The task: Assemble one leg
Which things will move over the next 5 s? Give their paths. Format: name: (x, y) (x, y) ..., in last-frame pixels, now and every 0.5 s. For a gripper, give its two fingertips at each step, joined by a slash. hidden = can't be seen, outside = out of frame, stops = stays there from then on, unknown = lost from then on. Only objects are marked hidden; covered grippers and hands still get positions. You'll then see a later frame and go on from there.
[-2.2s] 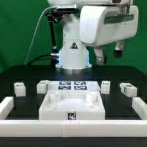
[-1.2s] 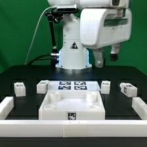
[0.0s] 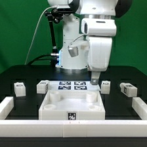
white square tabletop: (72, 106) (72, 106) (72, 106) (72, 106) (71, 106) (71, 106) (71, 106) (70, 106) (73, 107) (77, 109) (83, 109)
gripper: (94, 84)/(90, 78) (90, 85)/(88, 79) (78, 96)/(77, 88) (77, 100)/(76, 91) (79, 93)/(80, 86) (79, 99)/(80, 90) (79, 101)/(80, 94) (79, 98)/(80, 97) (80, 98)/(80, 97) (80, 100)/(80, 99) (82, 100)/(82, 100)

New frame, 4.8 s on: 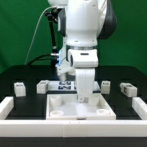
white square tabletop: (79, 109) (90, 109) (102, 110) (111, 110) stops
gripper: (80, 100)/(79, 99) (94, 101)/(93, 100) (110, 102)/(110, 101) (111, 102)/(110, 101) (112, 106)/(109, 98) (113, 106)/(108, 97) (118, 90)/(115, 84) (116, 91)/(118, 84) (118, 89)/(132, 85) (122, 88)/(140, 84) (122, 86)/(139, 84)

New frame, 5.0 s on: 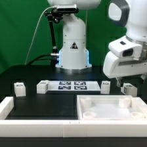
white table leg with tags: (129, 90) (129, 90) (129, 90) (129, 90) (129, 86) (130, 77) (131, 72) (131, 73) (131, 74) (133, 76) (136, 85)
gripper: (122, 86)/(139, 84) (121, 88)/(138, 85) (121, 92)/(138, 89) (126, 91)/(133, 90) (126, 91)/(133, 90) (127, 75)/(135, 73) (130, 75)/(138, 73) (129, 71)/(138, 70) (128, 70)/(137, 69) (128, 73)/(137, 72) (132, 83)/(141, 81)

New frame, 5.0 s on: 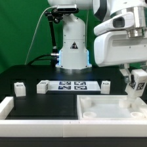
white table leg with tags: (136, 85) (135, 89) (138, 94) (141, 99) (140, 101) stops
gripper: (132, 83)/(141, 81) (130, 85)/(139, 84) (136, 87)/(146, 86) (137, 95)/outside (136, 97)/(146, 96) (134, 98)/(146, 97) (128, 99)/outside (128, 94)/outside (130, 95)/outside (133, 94)/outside (137, 94)/outside

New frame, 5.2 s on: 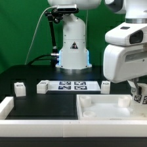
white table leg with tags: (141, 100) (141, 100) (137, 101) (137, 101) (139, 101) (140, 101) (140, 101) (141, 102) (141, 102) stops
gripper: (139, 94)/outside (138, 94)/outside (132, 94)/(146, 92) (132, 94)/(146, 93) (135, 93)/outside (142, 93)/outside (140, 91)/outside (130, 94)/outside (130, 95)/outside (134, 96)/outside (137, 96)/outside

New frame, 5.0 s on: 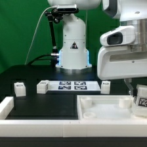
white table leg with tags: (142, 102) (140, 101) (139, 102) (140, 102) (139, 102) (139, 102) (139, 102) (139, 102) (138, 102) stops
gripper: (137, 96)/outside (133, 95)/outside (136, 97)/outside (139, 95)/outside (132, 95)/outside (129, 96)/outside (121, 101)/outside (128, 100)/(143, 97) (132, 100)/(145, 99) (131, 99)/(142, 101) (131, 98)/(139, 102)

